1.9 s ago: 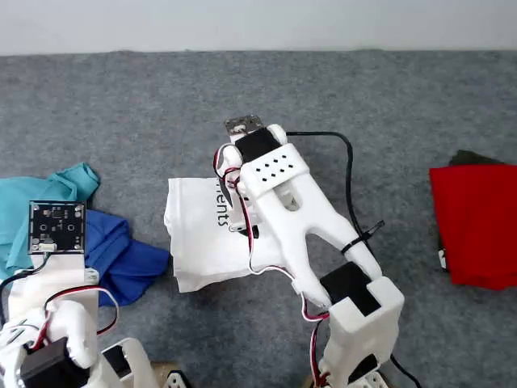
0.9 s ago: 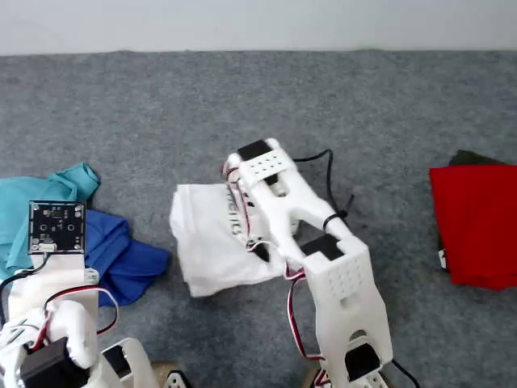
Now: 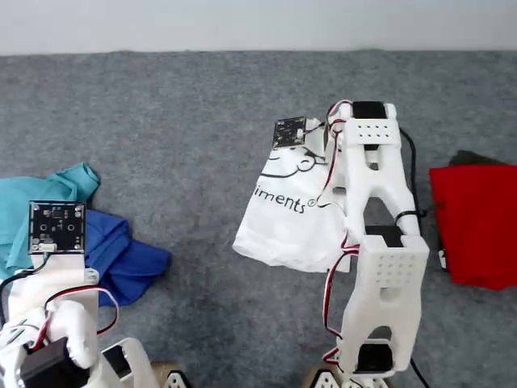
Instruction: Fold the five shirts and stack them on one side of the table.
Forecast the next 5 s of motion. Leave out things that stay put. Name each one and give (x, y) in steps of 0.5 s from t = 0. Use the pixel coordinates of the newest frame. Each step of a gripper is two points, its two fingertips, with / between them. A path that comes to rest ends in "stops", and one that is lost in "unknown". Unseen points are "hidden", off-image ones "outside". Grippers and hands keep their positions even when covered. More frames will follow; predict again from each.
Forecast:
white printed shirt: (301, 204) (298, 208) (295, 211) (294, 211) (294, 211) (294, 211) (295, 212) (307, 215) (370, 206) (419, 204) (469, 201)
right gripper: (338, 192)/(346, 186) (315, 189)/(324, 183) (279, 211)/(288, 206) (249, 238)/(258, 233) (294, 199)/(317, 194) (299, 202)/(338, 198) (307, 207)/(343, 204) (333, 204)/(347, 202) (386, 188)/(396, 188) (437, 196)/(446, 197) (487, 205)/(495, 206)

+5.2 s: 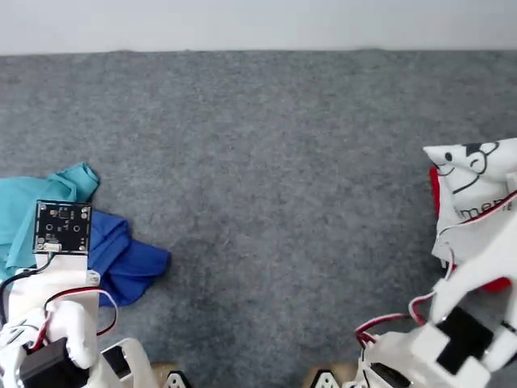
white printed shirt: (489, 200) (493, 210) stops
right gripper: (507, 209)/(515, 210) (507, 226)/(515, 228) outside (490, 233)/(514, 244) (473, 230)/(502, 243) (470, 229)/(499, 242) (472, 228)/(499, 241) outside outside (509, 236)/(515, 246) (480, 239)/(493, 248)

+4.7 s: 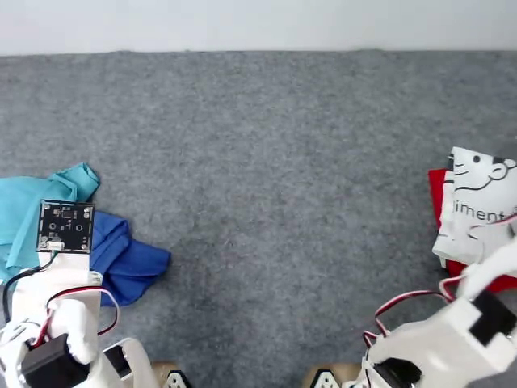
royal blue shirt: (103, 257) (103, 257) (103, 257) (103, 257) (103, 254) (79, 214) (32, 133) (104, 86) (171, 113) (192, 179) (158, 206)
turquoise shirt: (34, 217) (34, 217) (34, 217) (34, 217) (34, 217) (34, 212) (33, 201) (30, 194) stops
left gripper: (68, 255)/(76, 255) (65, 247)/(73, 247) (49, 228)/(66, 232) (60, 226)/(94, 247) (89, 232)/(116, 253) (79, 204)/(88, 210) (17, 102)/(25, 105) (74, 30)/(84, 33) (122, 67)/(132, 71) (121, 154)/(129, 158) (90, 212)/(97, 218)
right gripper: (509, 236)/(515, 246) (460, 241)/(478, 249) (431, 243)/(443, 248) (422, 246)/(432, 250) (418, 247)/(428, 251) (419, 246)/(429, 250) (421, 242)/(431, 247) (422, 241)/(431, 245) (417, 239)/(428, 243) (410, 236)/(422, 240) (326, 220)/(347, 210)

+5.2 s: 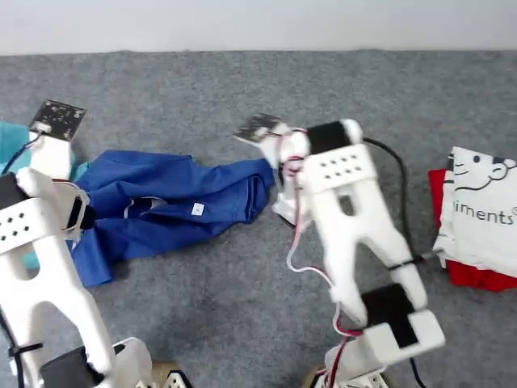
royal blue shirt: (158, 206) (155, 207) (155, 207) (158, 210) (170, 214) (172, 216) stops
left gripper: (86, 210)/(91, 217) (78, 212)/(83, 218) (78, 212)/(83, 218) (76, 210)/(82, 220) (79, 238)/(107, 258) (90, 264)/(128, 287) (88, 272)/(128, 293) (91, 280)/(123, 296) (108, 285)/(124, 294) (108, 285)/(130, 299) (99, 283)/(131, 301)
right gripper: (289, 217)/(313, 200) (236, 217)/(262, 192) (239, 213)/(249, 205) (260, 179)/(268, 175) (305, 202)/(311, 197) (313, 216)/(320, 211) stops

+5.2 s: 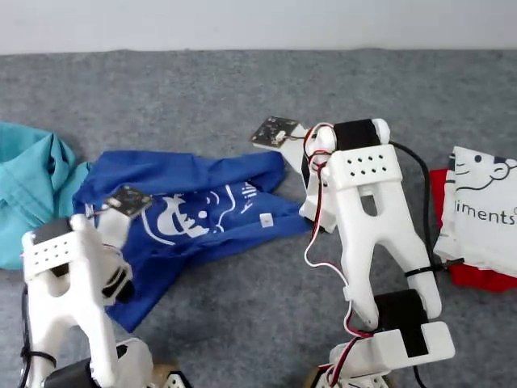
royal blue shirt: (172, 219) (172, 219) (171, 218) (170, 212) (180, 190) (190, 168) (211, 179) (233, 189) (251, 187) (253, 185) (254, 215)
left gripper: (97, 281)/(129, 299) (103, 294)/(128, 308) (115, 297)/(123, 304) (76, 247)/(83, 253) (38, 157)/(44, 163) (0, 66)/(5, 73) (39, 64)/(45, 70) (78, 62)/(86, 68) (113, 49)/(121, 56) (129, 60)/(136, 66) (141, 132)/(147, 137)
right gripper: (313, 218)/(320, 213) (313, 218)/(320, 213) (313, 215)/(320, 210) (325, 192)/(331, 187) (381, 148)/(388, 143) (438, 105)/(444, 99) (417, 105)/(424, 98) (396, 104)/(403, 98) (378, 98)/(385, 92) (372, 107)/(379, 101) (370, 155)/(377, 149)

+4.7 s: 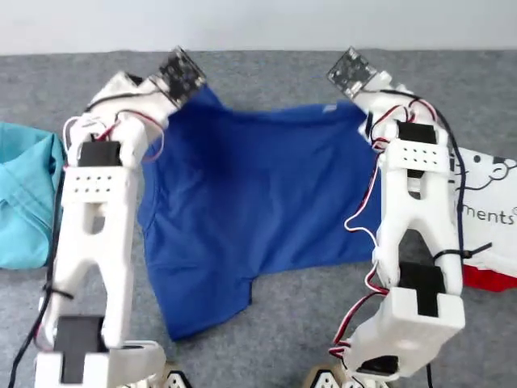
royal blue shirt: (254, 198) (254, 226) (254, 232) (254, 234) (254, 234) (254, 234) (254, 234) (254, 234) (254, 234) (255, 236) (257, 239)
left gripper: (136, 81)/(143, 86) (144, 166)/(150, 171) (148, 219)/(155, 225) (153, 246)/(159, 251) (150, 243)/(160, 252) (142, 235)/(151, 243) (119, 234)/(126, 238) (61, 263)/(69, 266) (53, 268)/(61, 271) stops
right gripper: (370, 120)/(377, 114) (370, 178)/(377, 173) (379, 208)/(386, 203) (385, 226)/(393, 221) (385, 232)/(399, 223) (368, 229)/(387, 216) (323, 228)/(344, 212) (246, 236)/(267, 213) (204, 270)/(223, 239) (213, 275)/(230, 250) (221, 286)/(233, 273)

